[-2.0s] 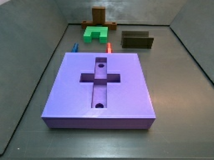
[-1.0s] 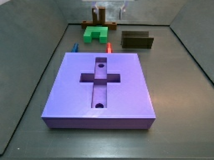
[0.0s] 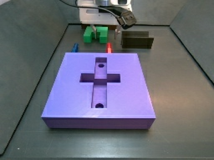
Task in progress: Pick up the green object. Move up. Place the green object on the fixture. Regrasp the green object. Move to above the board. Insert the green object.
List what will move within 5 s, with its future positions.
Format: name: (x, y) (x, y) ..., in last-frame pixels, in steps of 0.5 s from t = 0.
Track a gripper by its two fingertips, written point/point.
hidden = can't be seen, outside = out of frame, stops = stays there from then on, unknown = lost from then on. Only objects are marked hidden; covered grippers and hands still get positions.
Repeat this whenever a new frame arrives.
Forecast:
green U-shaped block: (96, 34) (96, 34) (97, 34) (98, 33) (98, 31) (100, 23) (106, 21) (113, 19) (123, 14) (132, 15) (137, 14)
gripper: (115, 38)/(97, 38) (111, 40)/(100, 40) (109, 40)/(101, 39) (109, 39)/(101, 38) (110, 38)/(102, 38) (111, 27)/(102, 27) (114, 25)/(106, 24) (126, 22)/(117, 23) (137, 13)/(128, 15) (147, 12)/(136, 14) (153, 10)/(143, 11)

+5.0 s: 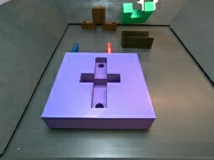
green U-shaped block: (137, 14) (137, 22) (138, 29) (138, 34) stops
gripper: (153, 10)/(143, 11) (157, 20)/(147, 21) (154, 28)/(144, 29) (154, 32)/(144, 32) (160, 32)/(139, 32) (172, 17)/(148, 20) (178, 16)/(154, 15) (177, 16)/(155, 14) (171, 14)/(149, 12) (163, 17)/(141, 16) (162, 22)/(140, 22)

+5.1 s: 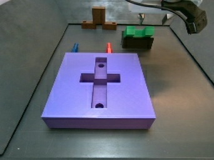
green U-shaped block: (138, 35) (138, 35) (138, 35) (137, 37) (137, 35) (138, 35) (139, 32) (144, 17) hidden hidden hidden
gripper: (162, 23)/(141, 22) (161, 27)/(140, 27) (161, 30)/(140, 31) (157, 33)/(137, 33) (151, 31)/(142, 31) (152, 30)/(143, 30) (152, 30)/(143, 30) (161, 6)/(151, 5) outside outside outside

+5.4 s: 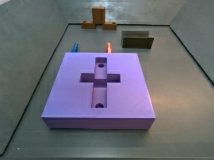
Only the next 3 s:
green U-shaped block: hidden hidden (101, 18) (105, 38) (105, 52) (98, 60) (96, 63)
gripper: outside outside (132, 10)/(112, 9) (132, 28)/(113, 30) (130, 45)/(113, 46) (121, 54)/(104, 55) (119, 57)/(103, 59)

